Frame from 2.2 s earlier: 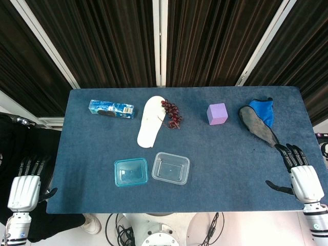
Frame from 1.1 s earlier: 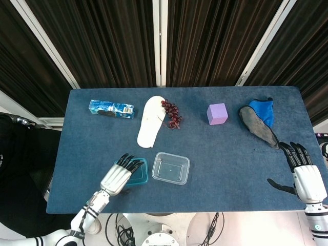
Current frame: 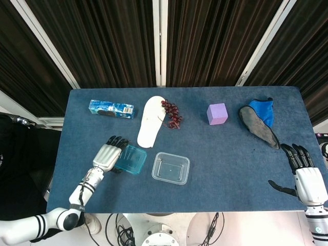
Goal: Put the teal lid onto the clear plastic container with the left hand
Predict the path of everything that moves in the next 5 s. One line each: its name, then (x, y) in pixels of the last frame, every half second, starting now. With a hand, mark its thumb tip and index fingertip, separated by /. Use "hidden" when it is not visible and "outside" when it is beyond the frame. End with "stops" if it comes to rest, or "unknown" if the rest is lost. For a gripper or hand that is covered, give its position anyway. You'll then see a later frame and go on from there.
teal lid: (129, 158) (129, 158) (129, 158) (129, 159) (132, 160) (151, 167) (170, 172) (175, 170) (173, 169) (172, 169) (171, 167)
left robot hand: (122, 171)/(129, 142) (122, 171)/(135, 143) (124, 171)/(135, 144) (125, 171)/(134, 144) (126, 172)/(137, 144) (141, 180)/(156, 150) (161, 185)/(174, 155) (169, 183)/(178, 153) (169, 183)/(177, 152) (168, 182)/(176, 151) (167, 181)/(175, 150)
right robot hand: (269, 181)/(281, 144) (269, 181)/(282, 146) (270, 182)/(283, 146) (269, 181)/(282, 146) (270, 179)/(282, 143) (272, 177)/(284, 140) stops

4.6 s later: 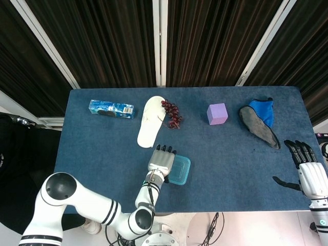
left robot hand: (168, 182)/(176, 151) (167, 180)/(174, 150) (165, 178)/(173, 145) (169, 178)/(184, 149) (168, 182)/(187, 159) (167, 181)/(184, 158) (165, 180)/(182, 157) (159, 180)/(176, 155) (152, 180)/(168, 156) (149, 183)/(165, 159) (143, 189)/(159, 166)

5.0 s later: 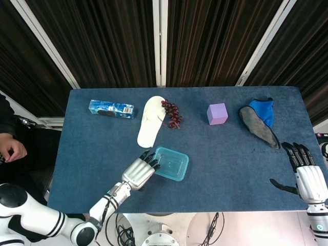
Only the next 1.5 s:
left robot hand: (143, 189)/(159, 166) (144, 190)/(160, 168) (135, 174)/(147, 149) (101, 164)/(104, 136)
human hand: (8, 159)/(7, 161) (19, 165)/(17, 168) (26, 166)/(23, 168) (26, 164)/(22, 166)

